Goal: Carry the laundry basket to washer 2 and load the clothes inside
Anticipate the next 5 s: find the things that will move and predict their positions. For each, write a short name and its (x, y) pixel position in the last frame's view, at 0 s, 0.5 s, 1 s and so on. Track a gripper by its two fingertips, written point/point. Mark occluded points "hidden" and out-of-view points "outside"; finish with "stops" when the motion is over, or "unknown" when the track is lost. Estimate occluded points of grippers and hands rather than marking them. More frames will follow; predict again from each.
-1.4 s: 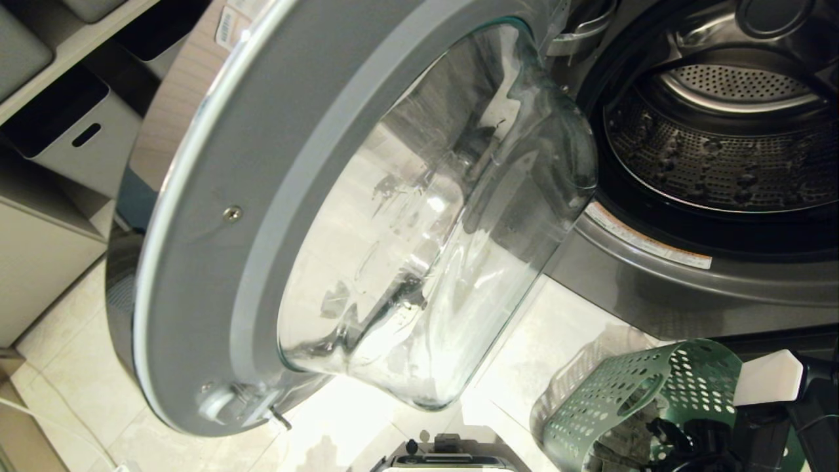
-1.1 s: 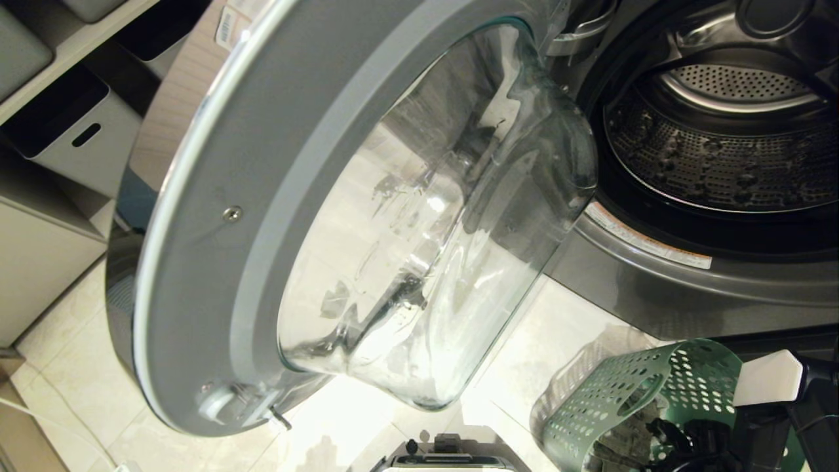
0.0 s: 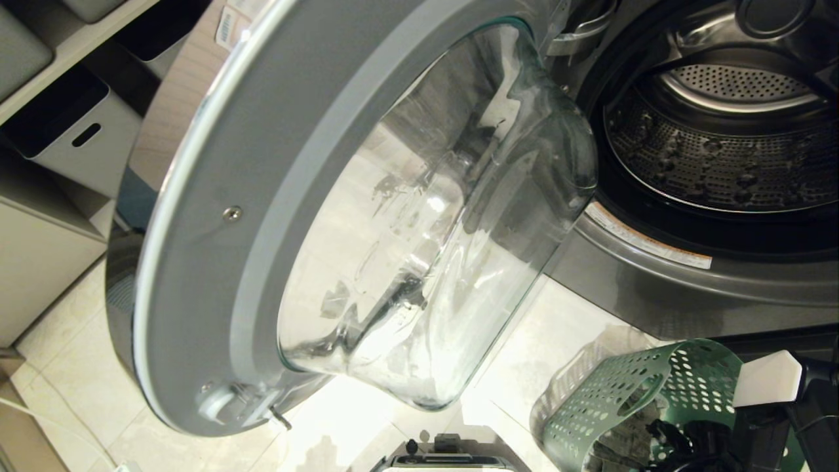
grey-green denim shorts: (645, 454) (645, 454) (645, 454) (645, 454) (645, 454) (645, 454) (645, 454) (645, 454) (646, 452) (650, 446) (664, 434)
robot's right gripper: outside outside outside outside (638, 457)/(663, 458) (617, 441)/(652, 443) (613, 439)/(652, 442) (620, 444)/(643, 447) (632, 453)/(635, 453) (652, 450)/(656, 451) (699, 436)/(704, 436)

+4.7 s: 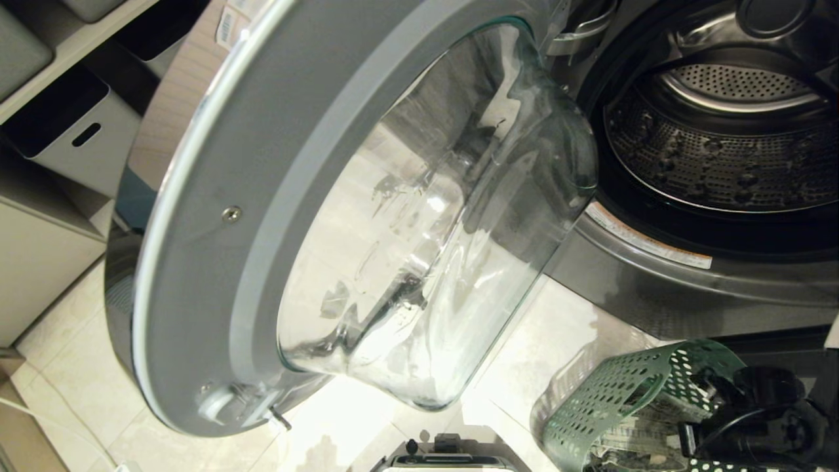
grey-green denim shorts: (653, 443) (674, 425) (703, 393) (736, 332) (724, 203) (731, 158) (706, 164) (679, 174) (657, 179) (655, 170) (660, 159)
robot's right gripper: (671, 445)/(675, 445) (725, 421)/(730, 421) (766, 358)/(772, 358) (807, 248)/(814, 247) (793, 139)/(800, 136) (826, 63)/(835, 60) (796, 88)/(805, 84) (734, 124)/(741, 120) (695, 115)/(701, 112) (707, 92)/(713, 90) (746, 67)/(753, 66)

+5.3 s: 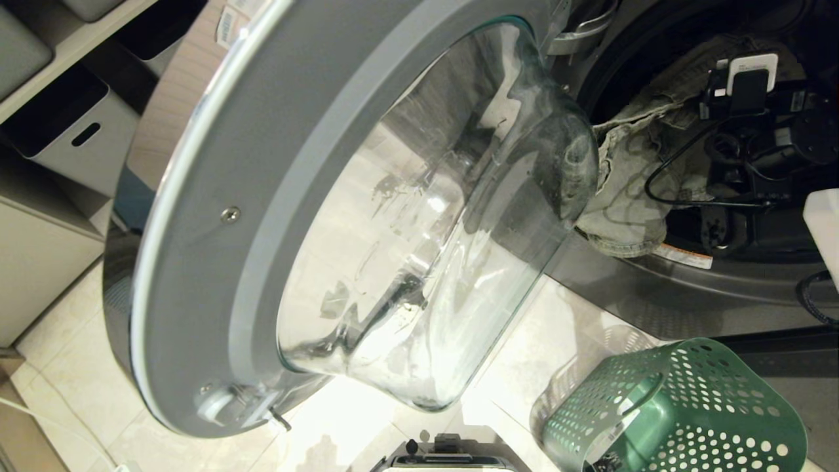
grey-green denim shorts: (663, 153) (672, 145) (687, 136) (701, 127) (720, 115) (703, 122) (686, 132) (681, 138) (679, 140) (673, 146) (668, 147)
robot's right gripper: (760, 51)/(767, 50) (800, 21)/(808, 21) (837, 16)/outside outside outside (775, 64)/(783, 64) (750, 78)/(757, 78) (731, 77)/(771, 72) (712, 88)/(778, 80) (693, 131)/(762, 125) (687, 154)/(759, 149)

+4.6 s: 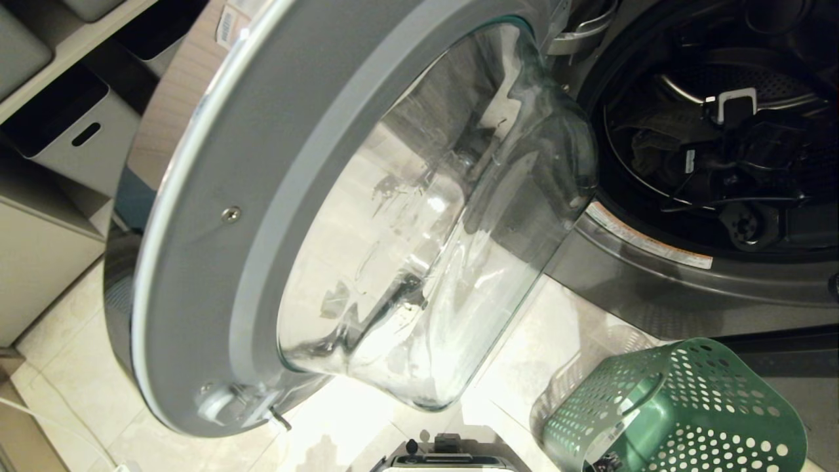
grey-green denim shorts: (671, 147) (667, 147) (663, 148) (659, 149) (655, 151) stops
robot's right gripper: (691, 137)/(761, 131) (686, 159)/(758, 153) (687, 166)/(762, 158) (697, 164)/(754, 158) (724, 206)/(728, 206) (748, 301)/(751, 300) (783, 392)/(786, 391) outside outside outside outside

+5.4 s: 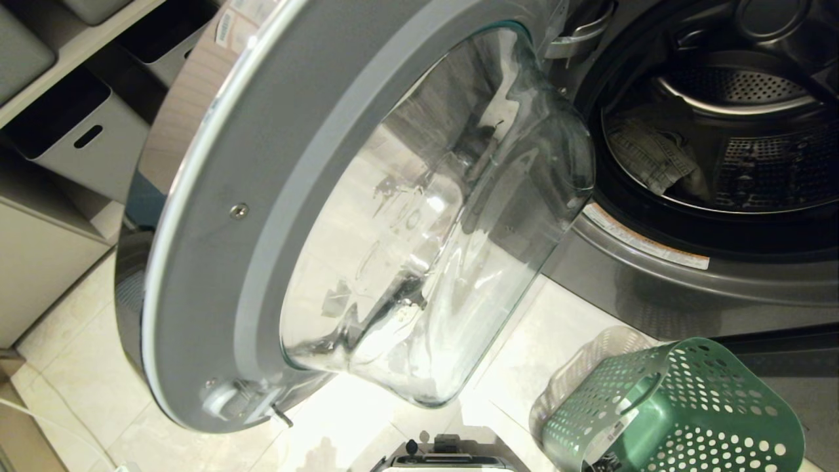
grey-green denim shorts: (653, 152) (653, 152) (653, 152) (653, 152) (653, 152) (653, 152) (653, 152) (653, 152) (645, 159) (627, 181) (608, 207)
green perforated laundry basket: (676, 426) (676, 426) (676, 426) (676, 426) (676, 426) (676, 426) (676, 426) (676, 426) (674, 428) (667, 434) (659, 443)

